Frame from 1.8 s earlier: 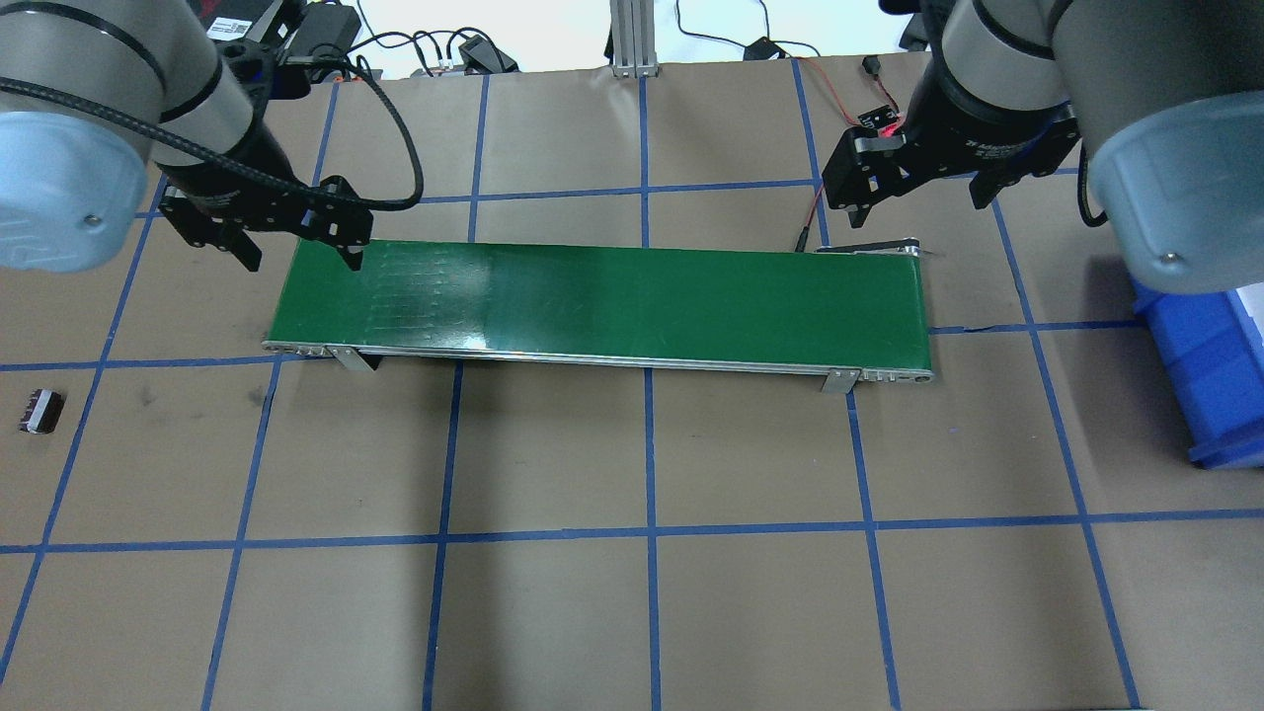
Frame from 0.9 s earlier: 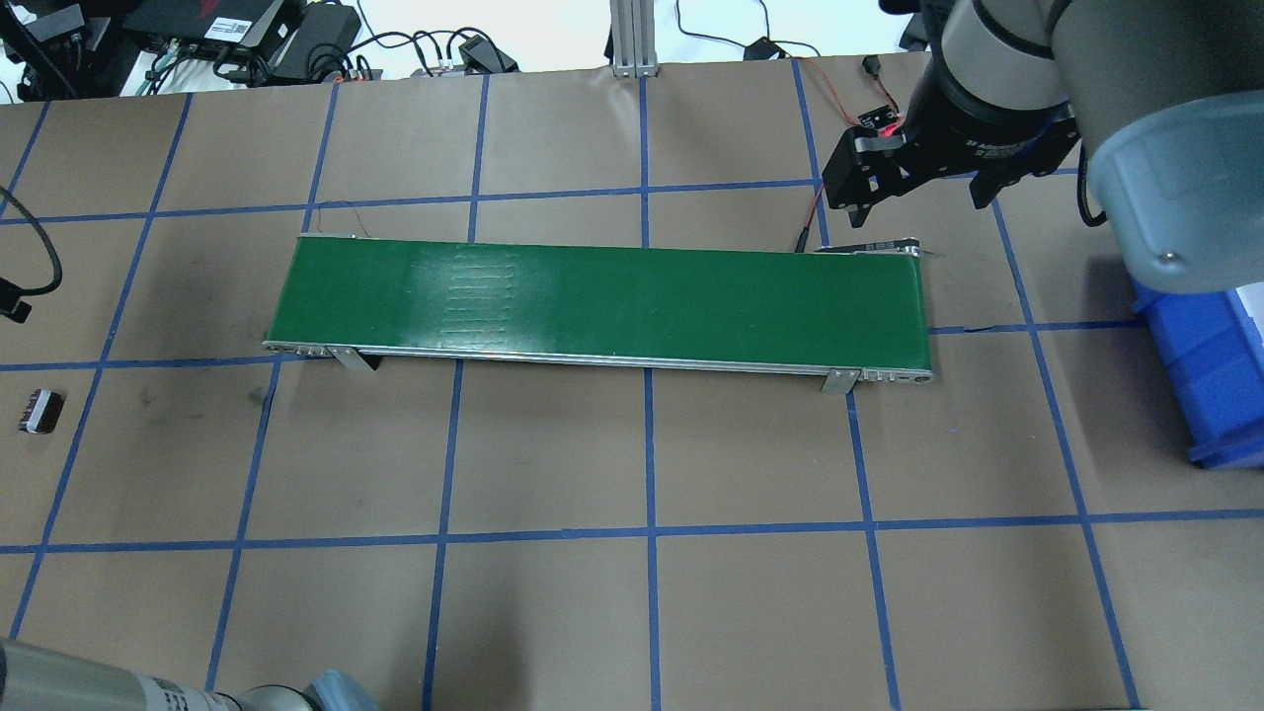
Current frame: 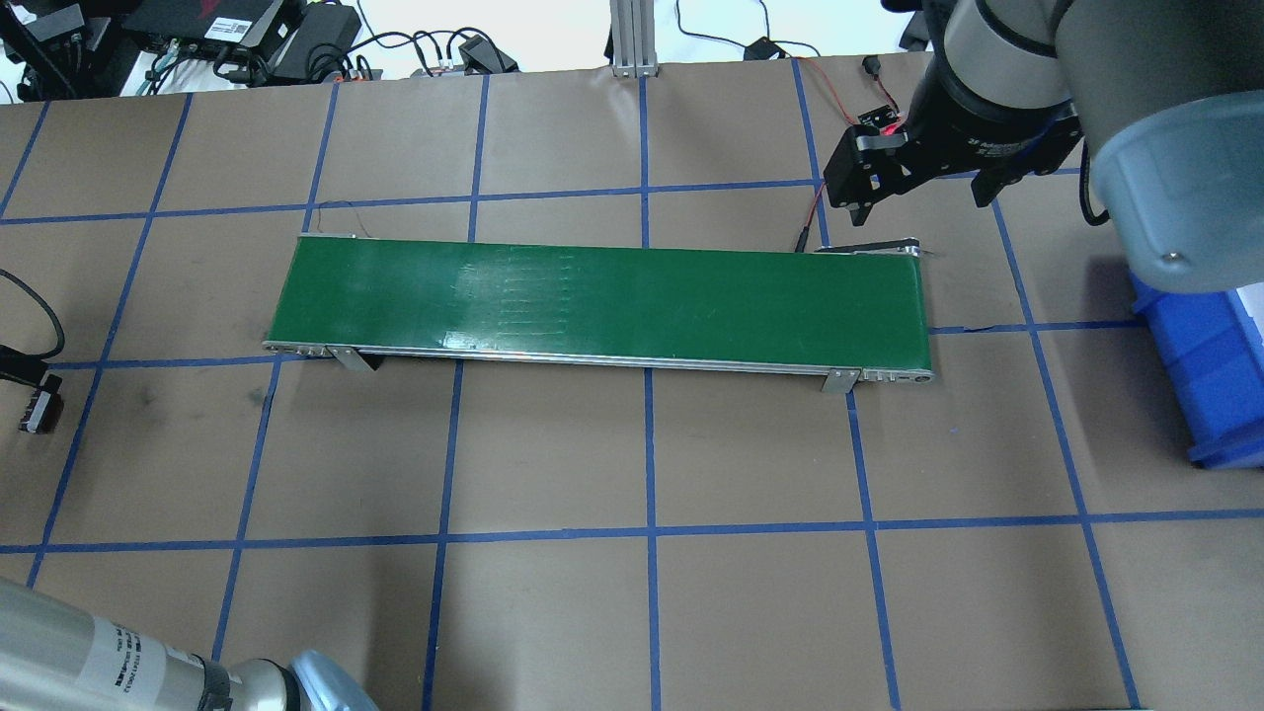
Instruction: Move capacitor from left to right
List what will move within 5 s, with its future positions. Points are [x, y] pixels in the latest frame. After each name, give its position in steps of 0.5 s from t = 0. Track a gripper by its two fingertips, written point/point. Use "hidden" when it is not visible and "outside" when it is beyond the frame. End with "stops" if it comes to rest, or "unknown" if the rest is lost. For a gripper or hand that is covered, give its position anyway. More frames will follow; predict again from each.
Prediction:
black capacitor: [41, 411] [41, 411] [35, 412] [24, 369] [29, 309] [196, 233] [263, 233] [287, 248] [308, 259] [335, 263] [366, 264]
robot's left gripper: outside/[43, 384] [9, 395]/[64, 397] [9, 411]/[43, 413] outside/[7, 405] [43, 274]/[68, 281] [191, 218]/[214, 228] [258, 231]/[280, 236] [281, 254]/[303, 254] [292, 262]/[315, 261] [282, 240]/[337, 234] [230, 212]/[311, 207]
robot's right gripper: [859, 214]/[971, 198] [858, 215]/[970, 199] [858, 215]/[970, 199] [858, 214]/[969, 198] [858, 214]/[970, 198] [858, 214]/[970, 198] [858, 215]/[970, 199] [858, 215]/[970, 199] [855, 218]/[966, 202] [820, 232]/[913, 220] [827, 235]/[904, 233]

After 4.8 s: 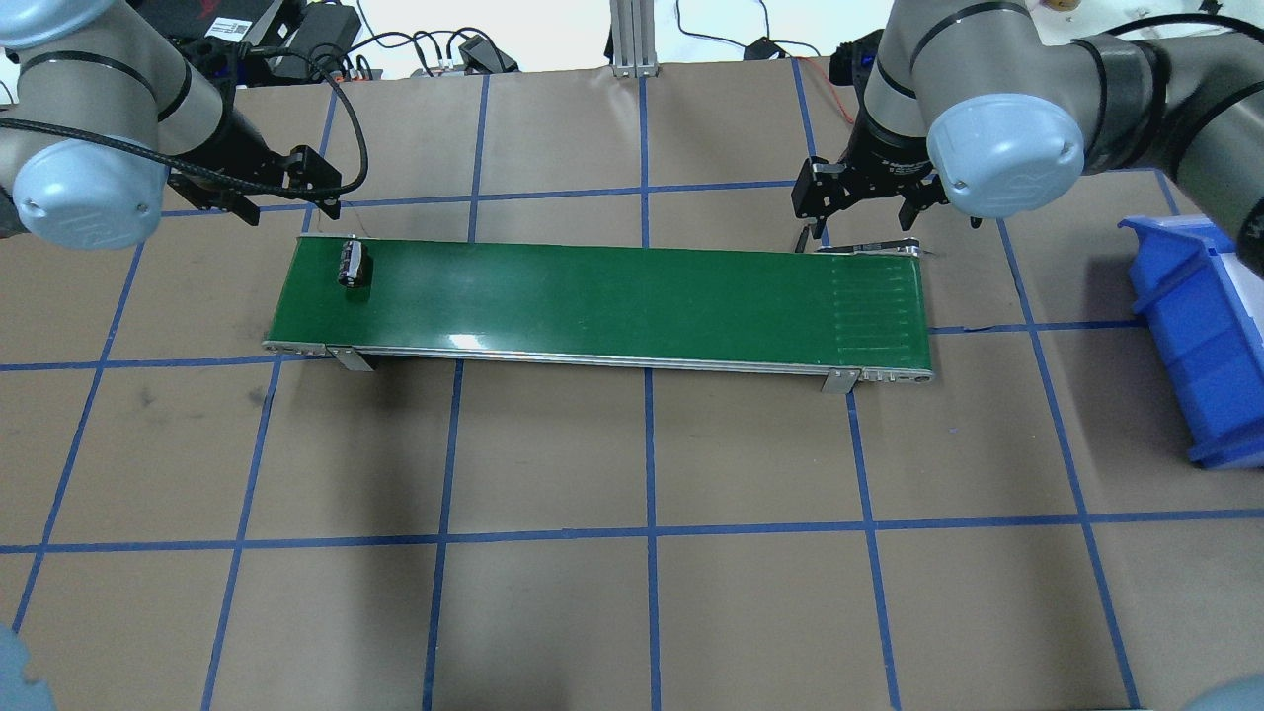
black capacitor: [354, 263] [382, 265] [413, 266] [446, 267] [482, 269] [518, 270] [550, 271] [582, 272] [613, 273] [644, 274] [676, 275]
robot's left gripper: [255, 216]/[330, 210] [220, 213]/[303, 209] [227, 220]/[308, 216] [232, 226]/[313, 220] [239, 237]/[318, 230] [246, 243]/[323, 236] [243, 242]/[320, 240] [244, 234]/[319, 238] [239, 238]/[315, 242] [230, 253]/[311, 247] [208, 243]/[296, 232]
robot's right gripper: [818, 230]/[901, 223] [832, 236]/[906, 236] [824, 272]/[896, 276] [821, 279]/[894, 286] [805, 275]/[876, 284] [801, 285]/[868, 286] [797, 288]/[863, 291] [794, 287]/[861, 296] [785, 284]/[851, 296] stops

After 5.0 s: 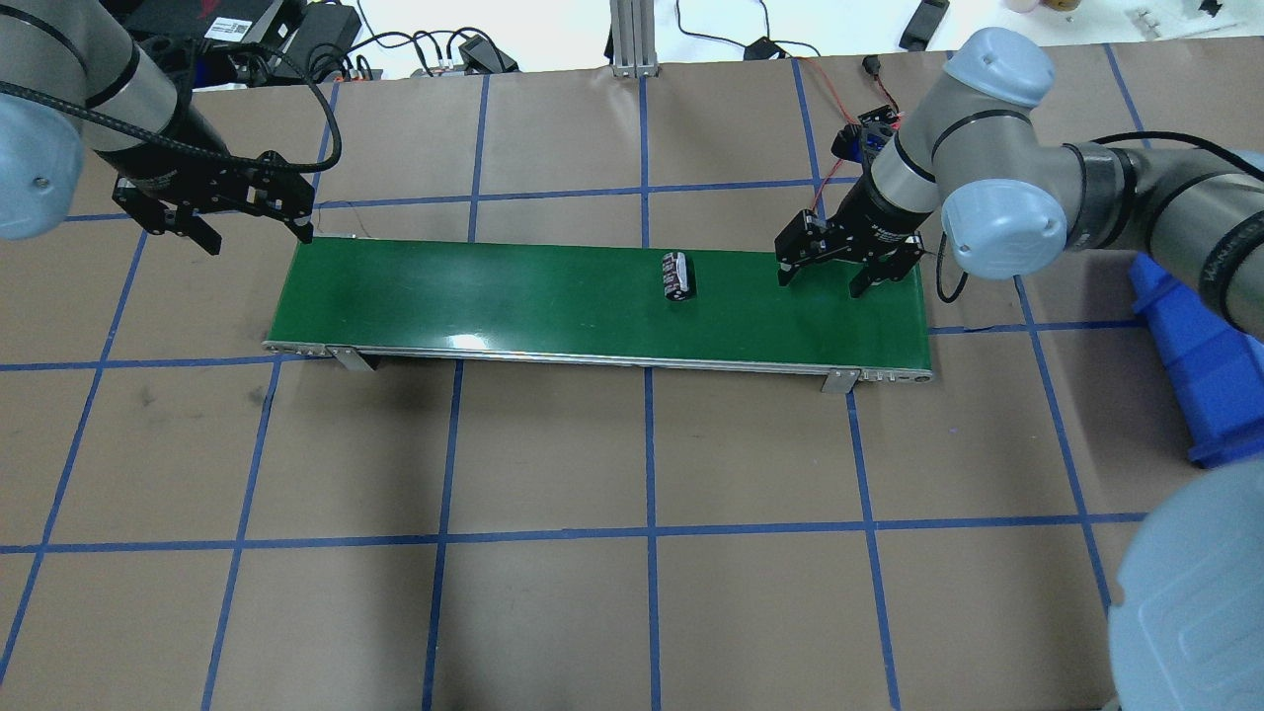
black capacitor: [677, 275] [725, 277] [760, 279] [800, 280] [839, 282] [955, 259] [1123, 220] [1248, 215] hidden hidden hidden
robot's right gripper: [784, 278]/[850, 289] [780, 271]/[845, 284] [767, 260]/[833, 274] [779, 267]/[842, 276] [812, 285]/[855, 287] [878, 268]/[906, 267] [1080, 227]/[1111, 223] outside [1251, 314]/outside outside [1222, 251]/outside

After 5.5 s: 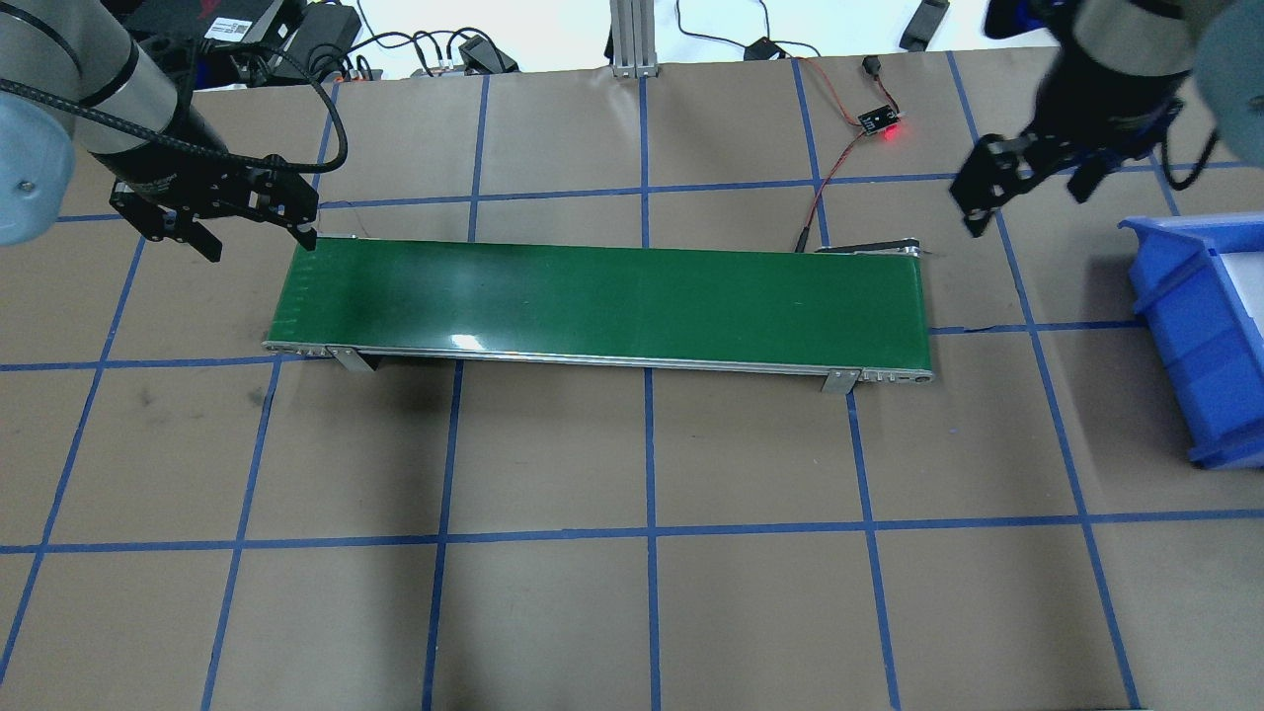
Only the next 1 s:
robot's left gripper: [216, 252]/[305, 241] [212, 251]/[301, 240] [253, 247]/[343, 239]
robot's right gripper: [987, 227]/[1082, 196] [833, 259]/[932, 230] [825, 260]/[926, 232]

